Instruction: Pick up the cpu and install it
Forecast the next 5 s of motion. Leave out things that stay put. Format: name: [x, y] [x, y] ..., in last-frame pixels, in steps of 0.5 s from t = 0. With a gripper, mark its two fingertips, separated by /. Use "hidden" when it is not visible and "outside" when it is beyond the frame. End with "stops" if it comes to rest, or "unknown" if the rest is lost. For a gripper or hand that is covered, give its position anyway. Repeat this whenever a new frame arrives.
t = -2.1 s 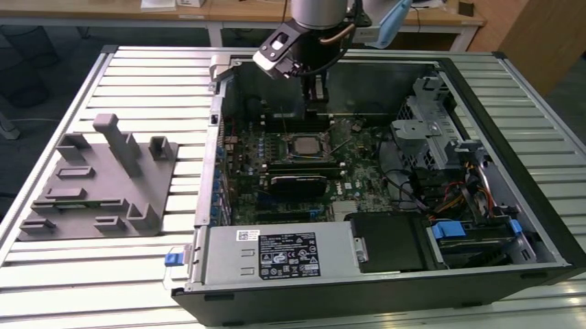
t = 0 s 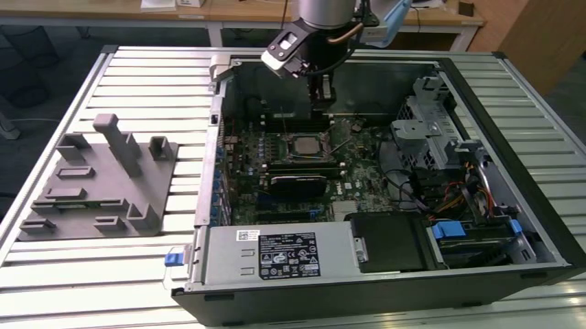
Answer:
gripper: [315, 123]/[315, 123] [319, 123]/[319, 123] [324, 123]/[324, 122] [334, 122]/[334, 122] [342, 122]/[342, 122] [349, 122]/[349, 122] [355, 124]/[355, 124] [355, 127]/[355, 127] [356, 130]/[356, 129] [356, 133]/[356, 132] [355, 134]/[355, 134]

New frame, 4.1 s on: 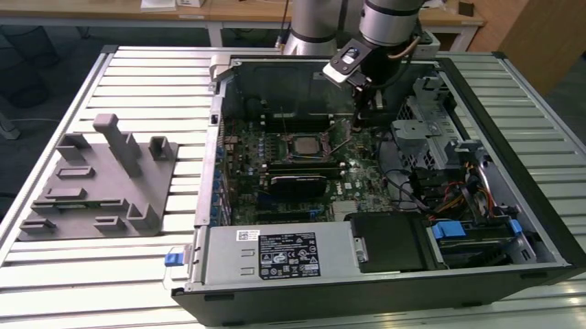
metal CPU socket load plate: [338, 135] [338, 135] [338, 135] [337, 134] [332, 134] [326, 134] [321, 136] [315, 139] [310, 143] stops
gripper: [356, 130]/[356, 130] [356, 133]/[355, 133] [355, 134]/[355, 134] [351, 134]/[351, 134] [342, 135]/[342, 134] [334, 135]/[334, 135] [333, 135]/[333, 135] [333, 135]/[333, 135] [331, 135]/[331, 135] [326, 135]/[326, 135] [323, 137]/[323, 137]

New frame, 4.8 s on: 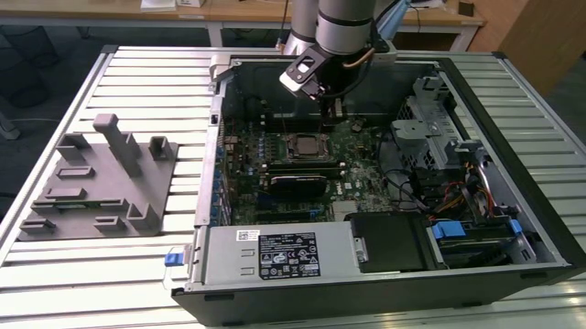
gripper: [324, 136]/[324, 136] [322, 139]/[322, 139] [319, 141]/[319, 141] [313, 143]/[313, 143] stops

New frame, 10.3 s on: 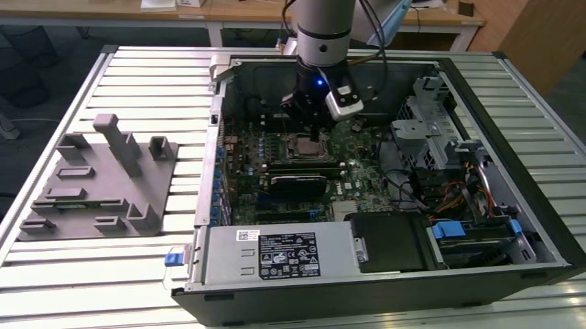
gripper: [314, 143]/[313, 143] [314, 144]/[314, 144] [314, 144]/[314, 144] [314, 146]/[314, 146] [310, 147]/[310, 147] [305, 149]/[305, 149] [303, 150]/[302, 150] [299, 151]/[299, 151] [296, 151]/[296, 151] stops

